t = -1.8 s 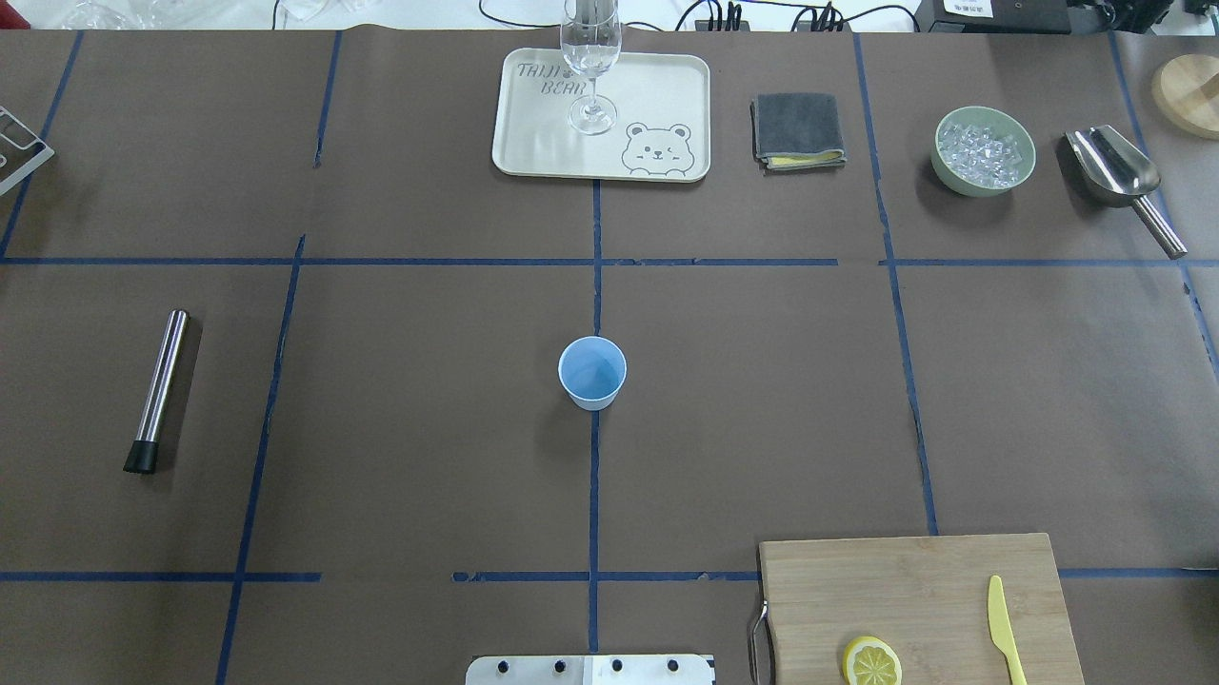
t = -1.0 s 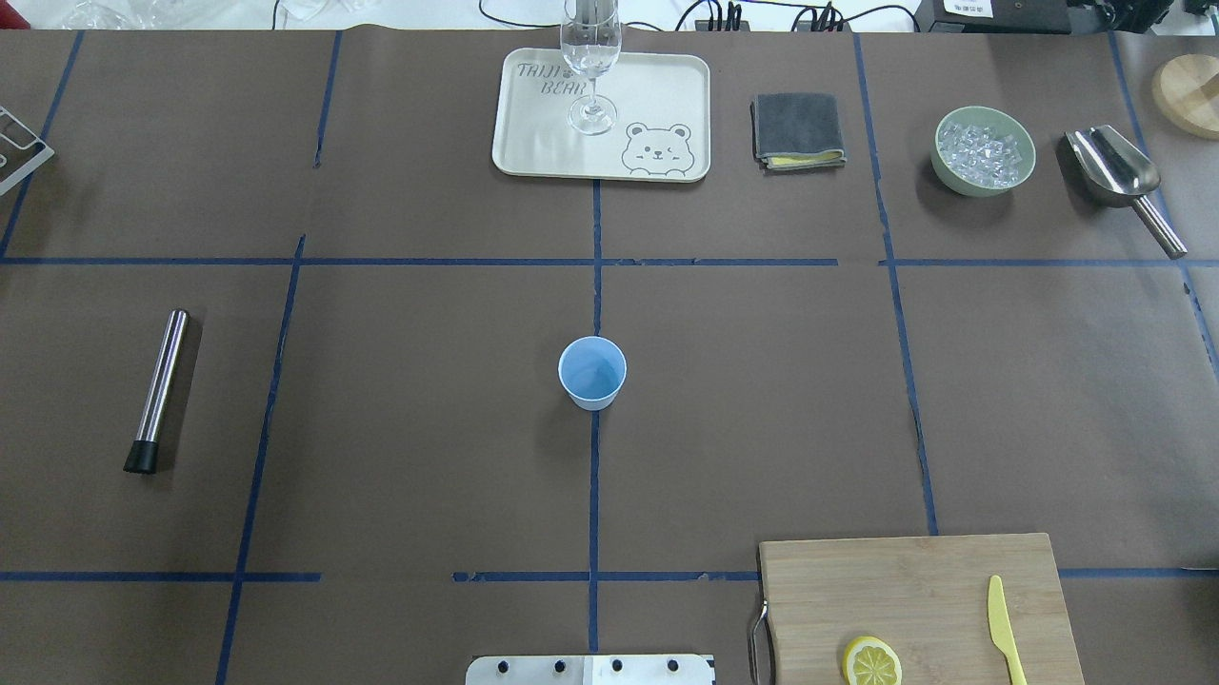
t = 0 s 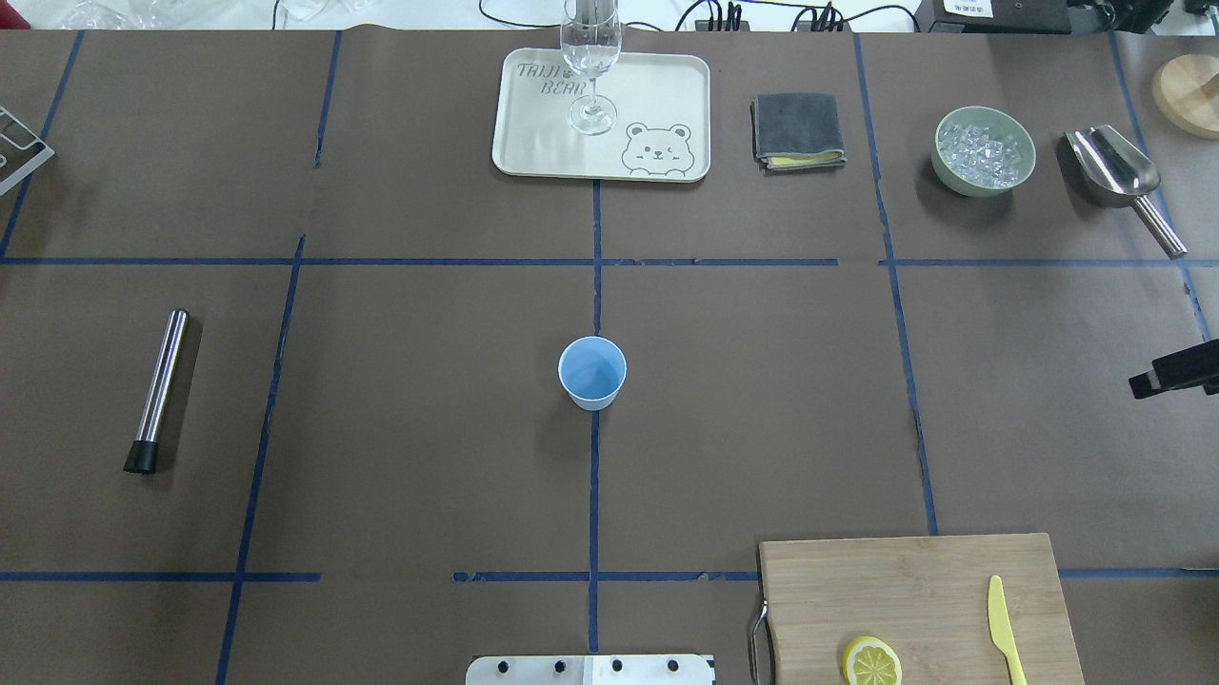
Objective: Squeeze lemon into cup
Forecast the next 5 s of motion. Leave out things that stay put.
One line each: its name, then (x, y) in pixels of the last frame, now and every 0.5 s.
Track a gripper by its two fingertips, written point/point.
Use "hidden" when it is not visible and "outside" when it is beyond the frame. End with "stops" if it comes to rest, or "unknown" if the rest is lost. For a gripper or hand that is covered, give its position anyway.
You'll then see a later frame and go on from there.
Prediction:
lemon slice: (872, 664) (872, 664) (872, 664) (872, 664) (872, 664) (871, 664) (868, 663) (864, 662) (857, 642) (850, 613) (844, 590)
robot's right gripper: (1147, 385)/(1212, 381) (990, 472)/(1058, 469) (894, 568)/(967, 568) (857, 649)/(937, 649) (829, 661)/(906, 661) (831, 663)/(904, 664) (837, 663)/(900, 664) (844, 661)/(889, 662) (859, 660)/(901, 661) (854, 639)/(898, 642) (789, 546)/(833, 557)

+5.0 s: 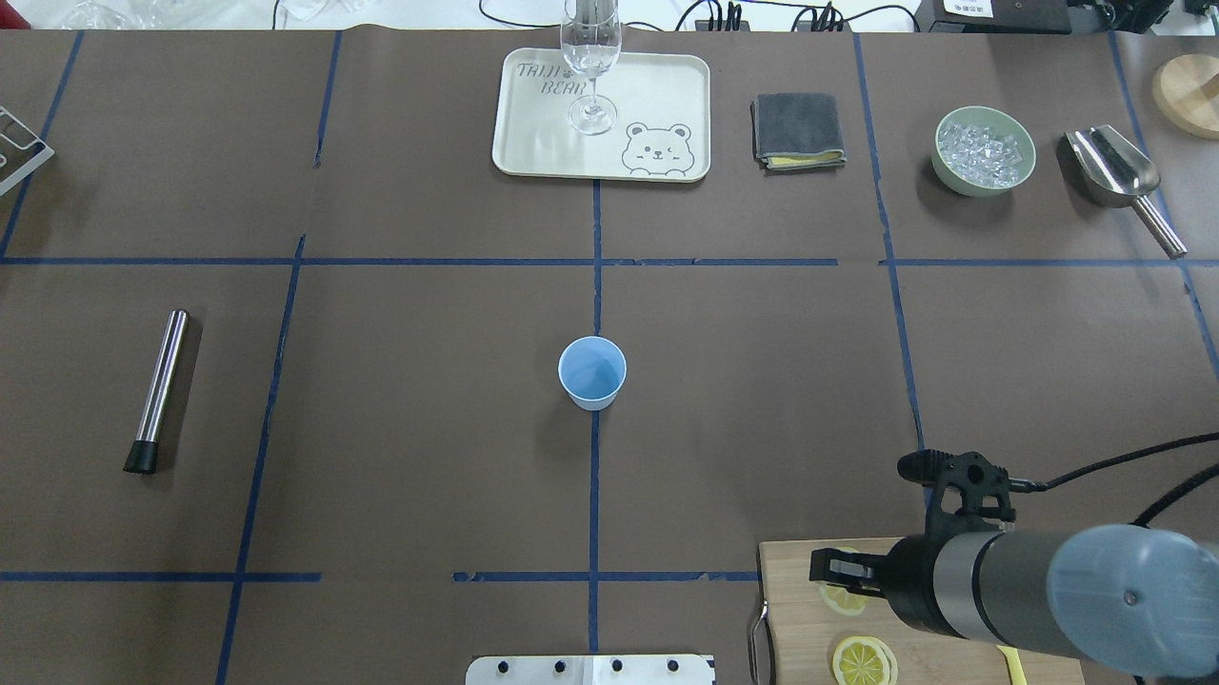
lemon slice: (844, 590) (657, 428) (583, 367) (581, 364) (587, 372) stops
robot's left gripper: outside outside outside outside outside outside outside outside outside/(42, 310) (48, 331)/(113, 331) (110, 333)/(176, 332)
robot's right gripper: (775, 534)/(819, 545) (638, 409)/(682, 425) (566, 350)/(608, 367) (568, 348)/(610, 364) (572, 351)/(615, 368) (571, 356)/(623, 376) (590, 351)/(653, 373) (782, 330)/(850, 343) (952, 333)/(1021, 333) (1030, 347)/(1096, 343) (1060, 355)/(1127, 349)

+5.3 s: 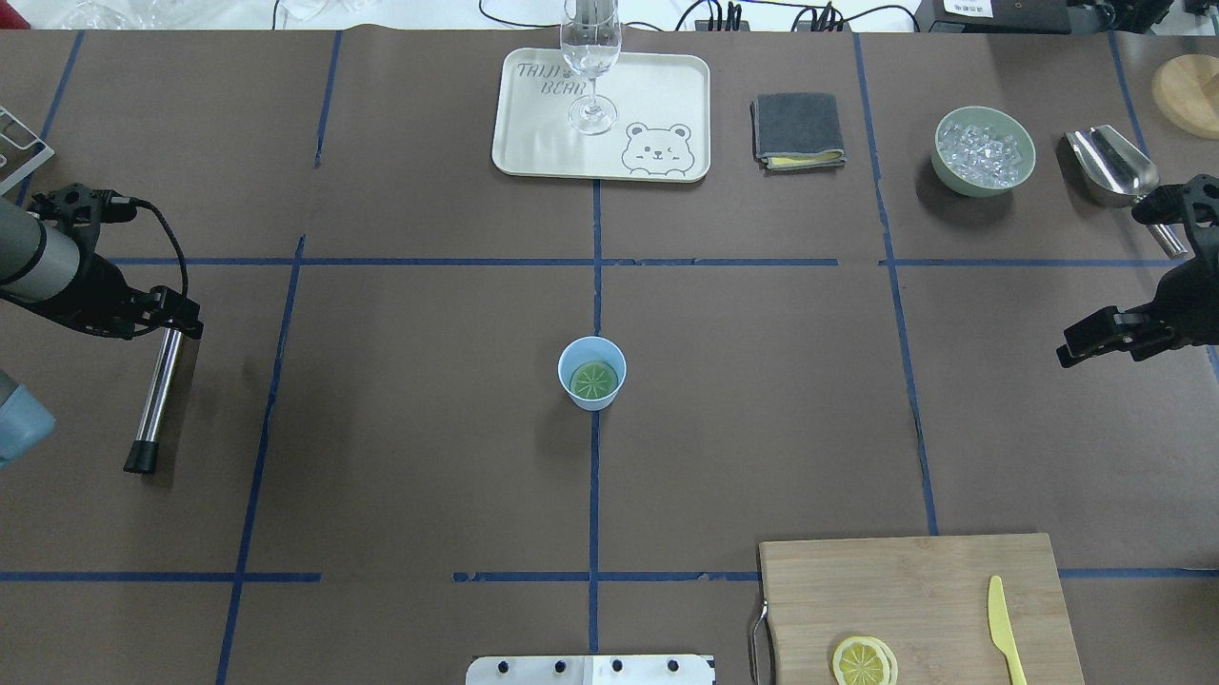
steel muddler with black tip: (158, 392) (158, 392) (158, 392) (158, 392) (166, 386) (192, 363) (294, 318) (453, 275) (526, 265) (561, 267) (569, 277)
robot's left gripper: (132, 332)/(196, 333) (139, 339)/(193, 339) (150, 343)/(186, 344) (156, 344)/(189, 345) (167, 338)/(188, 339) (219, 297)/(238, 302) (343, 221)/(362, 229) (476, 215)/(498, 227) (541, 197)/(565, 209) (562, 216)/(584, 229) (573, 238)/(595, 249)

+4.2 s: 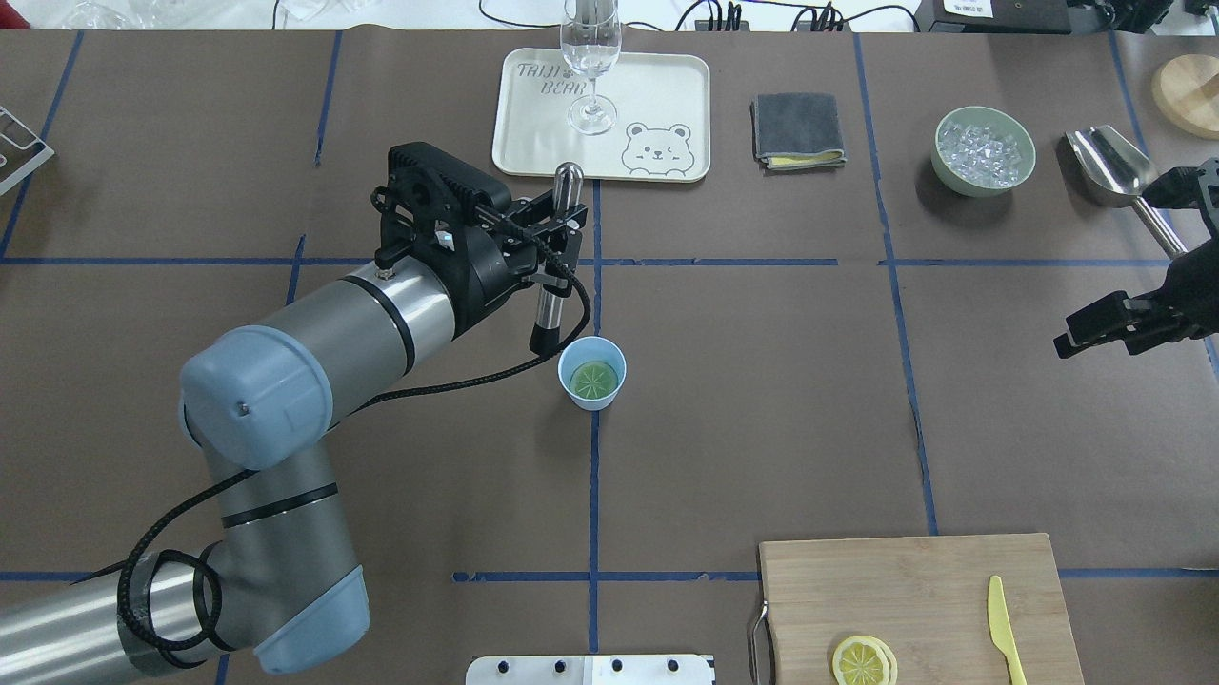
steel muddler with black tip: (556, 261) (564, 271) (572, 282) (580, 292) (592, 312) (598, 324) (599, 331) (613, 321) (607, 293) (560, 262) (434, 293)
robot's left gripper: (557, 202)/(580, 214) (566, 225)/(588, 238) (572, 241)/(595, 252) (574, 241)/(597, 251) (587, 269)/(609, 280) (589, 280)/(611, 290) (590, 288)/(611, 298) (603, 286)/(625, 297) (627, 217)/(651, 233) (553, 195)/(576, 208) (373, 258)/(395, 259)

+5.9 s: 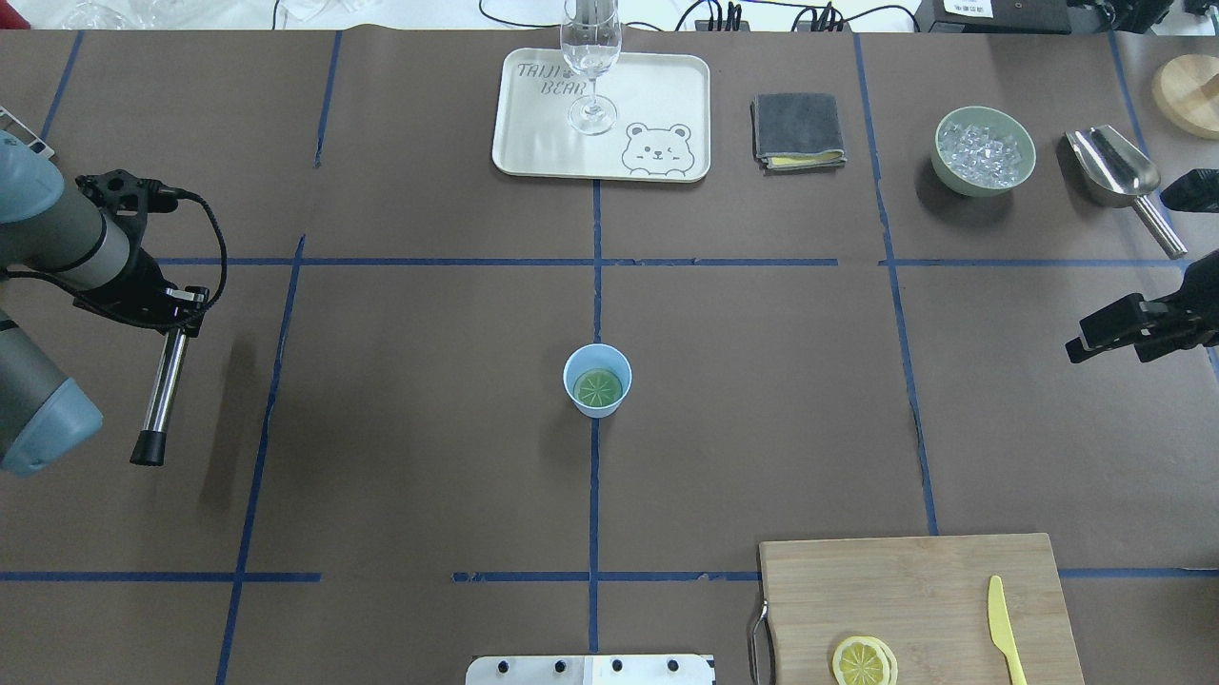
robot's left gripper: (171, 327)/(194, 328) (159, 339)/(182, 340) (159, 340)/(182, 342) (154, 343)/(176, 345) (153, 345)/(175, 348) (154, 345)/(176, 348) (136, 338)/(192, 344) (46, 247)/(106, 255) outside outside outside
robot's right gripper: (1072, 355)/(1137, 354) (1072, 355)/(1137, 354) (1072, 355)/(1137, 353) (1072, 354)/(1136, 353) (1071, 354)/(1136, 353) (1071, 355)/(1136, 353) (1071, 355)/(1136, 353) (1087, 354)/(1154, 354) (1156, 331)/outside outside outside

